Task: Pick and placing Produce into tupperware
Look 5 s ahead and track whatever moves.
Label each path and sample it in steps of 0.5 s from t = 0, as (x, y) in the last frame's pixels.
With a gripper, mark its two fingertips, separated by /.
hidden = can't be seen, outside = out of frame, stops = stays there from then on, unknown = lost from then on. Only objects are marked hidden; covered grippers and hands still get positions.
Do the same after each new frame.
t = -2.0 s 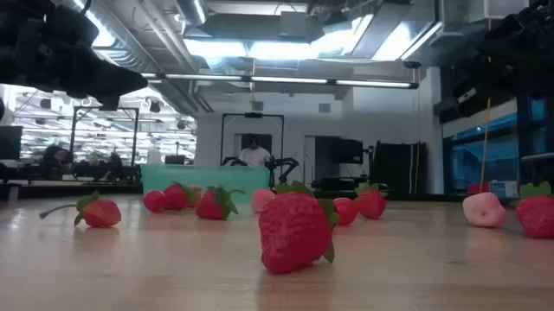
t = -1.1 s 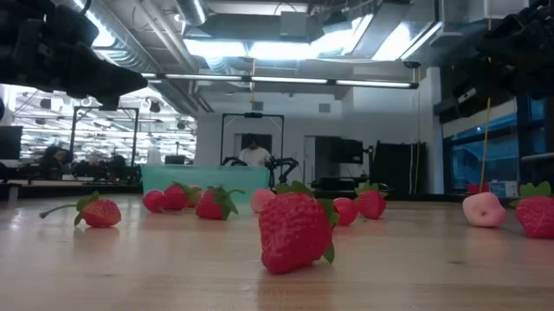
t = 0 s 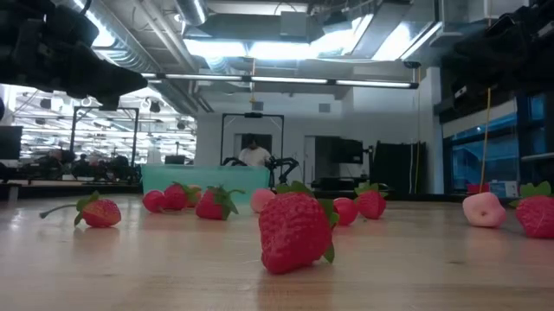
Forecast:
robot's left gripper: (146, 85)/(141, 81) (146, 85)/(142, 81) (147, 84)/(142, 82) (147, 79)/(143, 75) (155, 92)/(153, 78) stops
robot's right gripper: (456, 49)/(444, 60) (455, 49)/(443, 61) (463, 35)/(438, 60) (465, 33)/(437, 61) (458, 37)/(434, 63) (461, 4)/(436, 40) outside/(476, 25) outside outside outside/(527, 192) outside/(521, 208)

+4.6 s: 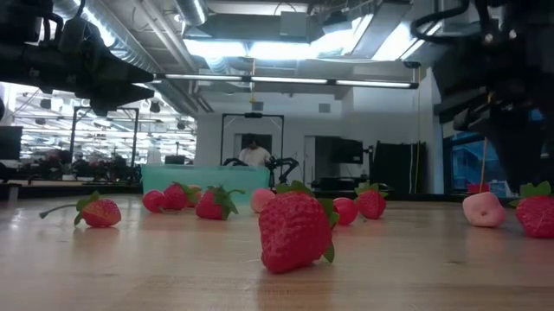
red strawberry with green leaves: (538, 213) (535, 213) (532, 213) (530, 213) (530, 213) (531, 213) (522, 206) (486, 176) (394, 137) (303, 98) (241, 95)
robot's right gripper: outside/(525, 201) outside/(520, 208) outside/(508, 194) (547, 192)/(514, 194) (544, 192)/(520, 193) (550, 203)/(525, 203) (539, 203)/(532, 203) (500, 164)/(499, 164) (326, 37)/(326, 37) (274, 41)/(275, 41) (243, 101)/(243, 101)

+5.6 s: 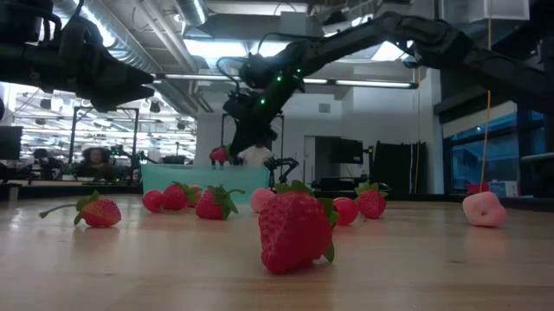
red strawberry with green leaves: (220, 155) (192, 128) (169, 105) (160, 97) (151, 89) (146, 84) (147, 83) (148, 82) (151, 68) (154, 45) (181, 43)
robot's left gripper: (155, 94)/(153, 82) (151, 97)/(156, 89) (148, 97)/(156, 85) (149, 96)/(156, 84) (152, 89)/(156, 78) (152, 89)/(156, 78) (153, 85)/(156, 79) (154, 82)/(156, 75) (154, 82)/(156, 75) (158, 51)/(161, 44) (188, 44)/(194, 39)
robot's right gripper: (231, 151)/(231, 151) (219, 140)/(219, 141) (180, 102)/(180, 102) (162, 83)/(162, 83) (161, 81)/(161, 81) (161, 81)/(161, 81) (161, 82)/(161, 82) (161, 79)/(162, 84) (209, 46)/(210, 55) outside outside

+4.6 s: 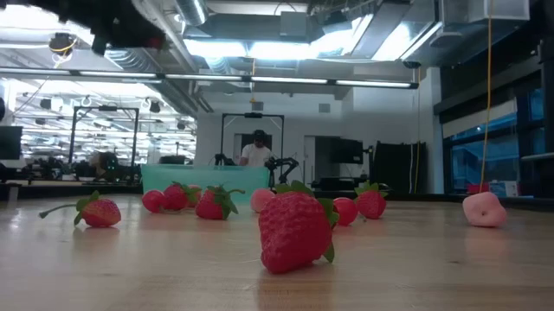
red strawberry with green leaves: (155, 41) (188, 43) (204, 67) (202, 110) hidden hidden hidden hidden hidden hidden hidden
robot's left gripper: (163, 45)/(167, 39) (193, 47)/(199, 41) (206, 74)/(212, 65) (205, 115)/(212, 106) (193, 157)/(201, 153) (189, 179)/(196, 178) (185, 180)/(193, 180) (180, 184)/(187, 186) (178, 184)/(189, 186) (184, 145)/(195, 143) (173, 98)/(179, 87)

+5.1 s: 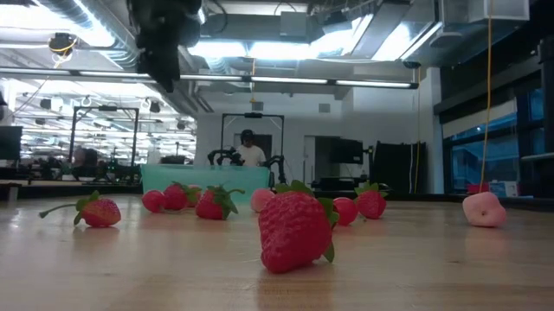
red strawberry with green leaves: (177, 197) (177, 197) (177, 197) (177, 197) (177, 197) (177, 197) (177, 197) (176, 197) (176, 197) (179, 184) (191, 122)
robot's left gripper: (171, 91)/(176, 79) (176, 87)/(176, 74) (209, 135)/(211, 130) (248, 173)/(250, 171) (181, 179)/(178, 178) (175, 183)/(177, 184) (176, 195)/(179, 196) (175, 201)/(177, 205) (174, 204)/(175, 207) (173, 204)/(174, 206) (189, 141)/(190, 140)

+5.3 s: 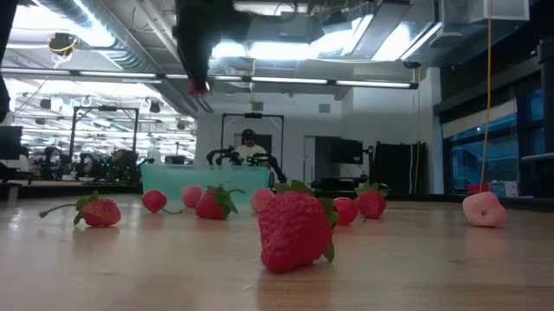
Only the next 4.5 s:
red strawberry with green leaves: (198, 85) (200, 91) (199, 123) (198, 157) (202, 162) hidden hidden hidden hidden hidden
robot's left gripper: (198, 91)/(199, 89) (196, 85)/(201, 84) (194, 131)/(201, 131) (197, 168)/(204, 167) (199, 174)/(205, 174) (198, 187)/(204, 187) (192, 186)/(197, 187) (190, 185)/(197, 187) (190, 174)/(197, 175) (163, 146)/(169, 146)

